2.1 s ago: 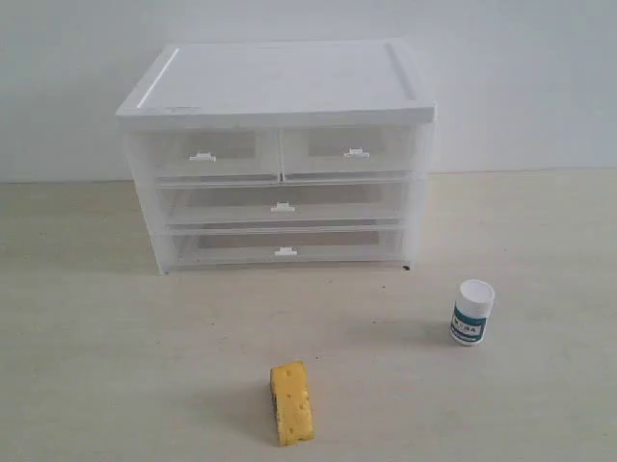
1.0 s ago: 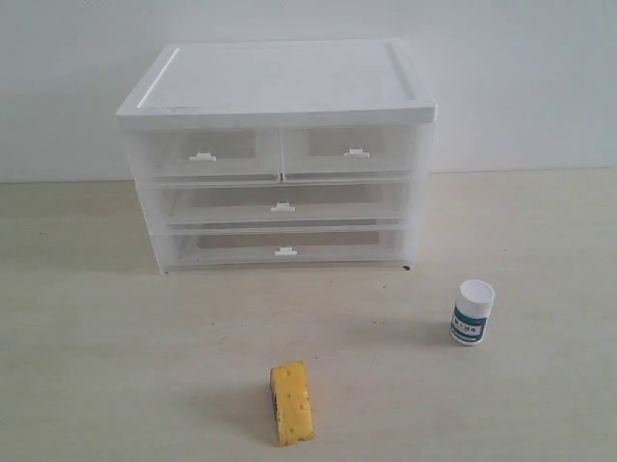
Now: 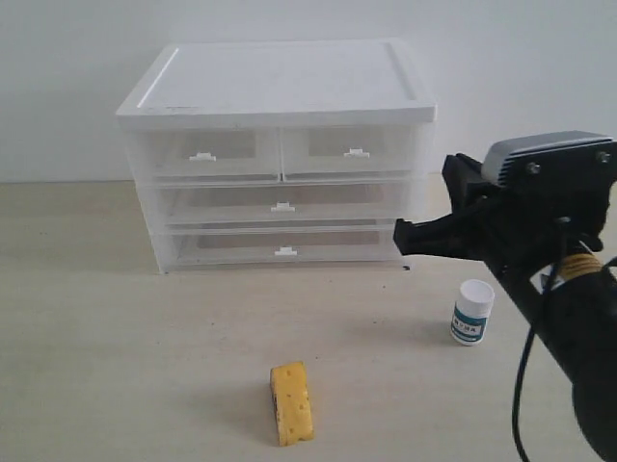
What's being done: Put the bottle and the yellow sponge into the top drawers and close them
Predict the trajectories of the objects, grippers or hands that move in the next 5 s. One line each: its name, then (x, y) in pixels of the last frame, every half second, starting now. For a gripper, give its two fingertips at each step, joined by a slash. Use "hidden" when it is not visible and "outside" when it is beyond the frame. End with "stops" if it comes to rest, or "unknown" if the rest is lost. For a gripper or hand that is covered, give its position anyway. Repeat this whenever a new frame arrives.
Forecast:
robot's right gripper: (450, 165)/(450, 165) (391, 179)/(391, 179) (339, 172)/(388, 165) (334, 150)/(392, 145) (332, 144)/(391, 139) (336, 151)/(394, 145) (331, 179)/(389, 175) (333, 165)/(390, 162) (328, 142)/(389, 135) (331, 159)/(390, 156) (330, 165)/(388, 159)

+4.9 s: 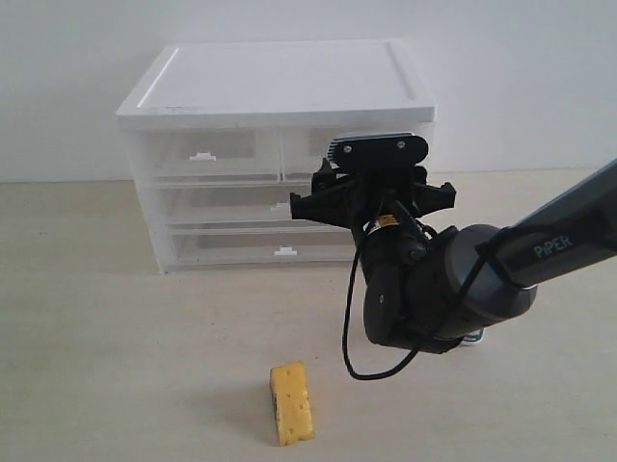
small clear plastic drawer: (348, 147) (348, 147) (348, 147) (351, 158) (354, 171) (356, 180) stops
robot's right gripper: (329, 167)/(387, 161) (330, 159)/(389, 152) (346, 154)/(372, 150) (339, 168)/(366, 164) (340, 197)/(368, 192) (321, 208)/(379, 199) (305, 244)/(380, 230) (292, 262)/(293, 262) (340, 406)/(340, 406) (490, 396)/(490, 395) (544, 274)/(544, 274)

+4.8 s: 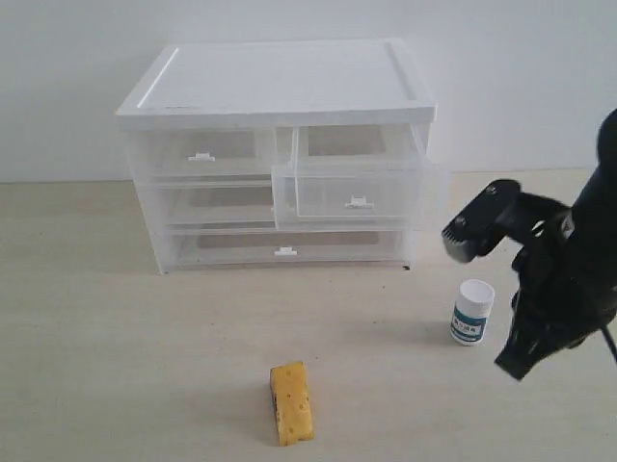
white bottle with teal label: (472, 313) (472, 313) (472, 313) (472, 313) (472, 313) (472, 313) (472, 313) (472, 313) (472, 313) (479, 315) (492, 296)
robot's right gripper: (528, 346)/(528, 346) (541, 202)/(541, 202) (488, 229)/(488, 229) (486, 270)/(486, 270) (539, 227)/(540, 227) (504, 297)/(509, 296) (442, 328)/(519, 308) (436, 319)/(504, 298) (445, 293)/(476, 284) (449, 291)/(481, 280) (458, 268)/(491, 251)

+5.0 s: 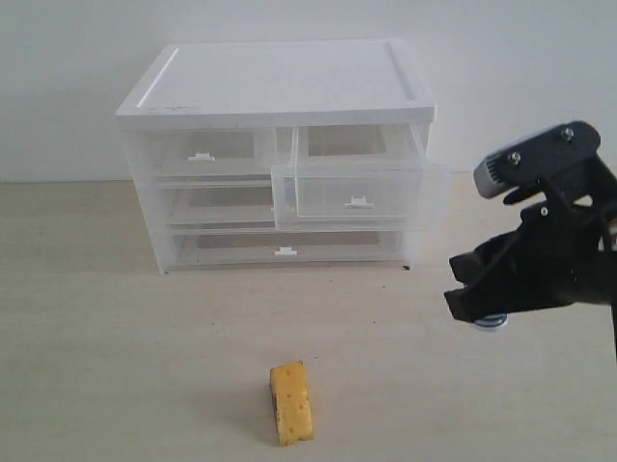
white bottle with teal label: (492, 296) (481, 171) (435, 157) (397, 148) (389, 157) (380, 165) (373, 172) (366, 172) (376, 176) (383, 176) (384, 176)
robot's right gripper: (458, 268)/(491, 251) (436, 146)/(462, 115) (363, 118)/(380, 89) (346, 156)/(358, 128) (309, 161)/(346, 101) (321, 68)/(341, 47) (370, 121)/(370, 121) (366, 137)/(366, 137) (328, 137)/(328, 137) (327, 81)/(327, 81) (392, 128)/(392, 128)

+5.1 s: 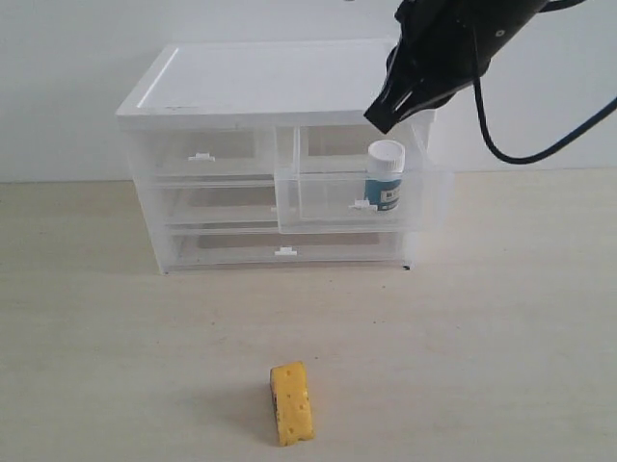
white bottle with teal label: (384, 176) (382, 176) (373, 175) (371, 188) (370, 190) (370, 190) (370, 190) (370, 189) (366, 170) (364, 160) (364, 160)
small clear plastic drawer: (359, 183) (359, 183) (359, 183) (359, 183) (359, 183) (359, 183) (359, 183) (358, 182) (354, 167) (351, 162) (351, 162)
robot's right gripper: (389, 111)/(389, 111) (375, 143)/(375, 143) (342, 150)/(342, 150) (332, 73)/(332, 73) (388, 175)/(388, 175) (370, 192)/(365, 145) (358, 208)/(355, 164) (353, 188)/(353, 185) (350, 160)/(350, 158) (347, 156)/(347, 149) (352, 160)/(354, 117)

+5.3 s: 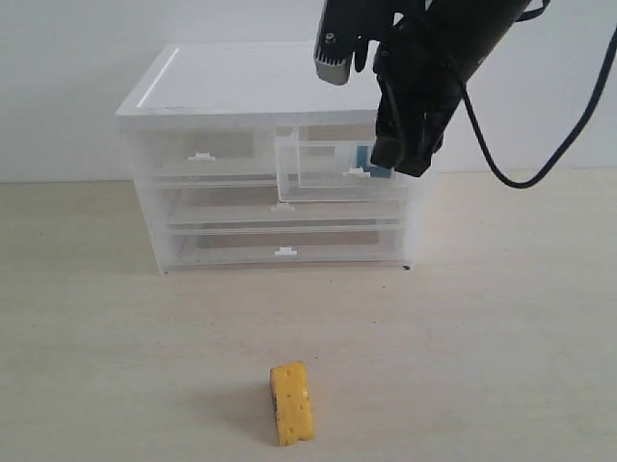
white bottle with teal label: (364, 160) (364, 160) (365, 158) (365, 154) (363, 145) stops
small clear plastic drawer: (351, 162) (351, 162) (352, 160) (352, 158) (350, 151) (347, 146) stops
robot's right gripper: (381, 163)/(387, 119) (432, 104)/(433, 102) (396, 173)/(396, 173) (403, 156)/(403, 155) (383, 166)/(383, 165) (370, 142)/(370, 142) (370, 141)/(370, 141) (473, 163)/(474, 163) outside outside outside

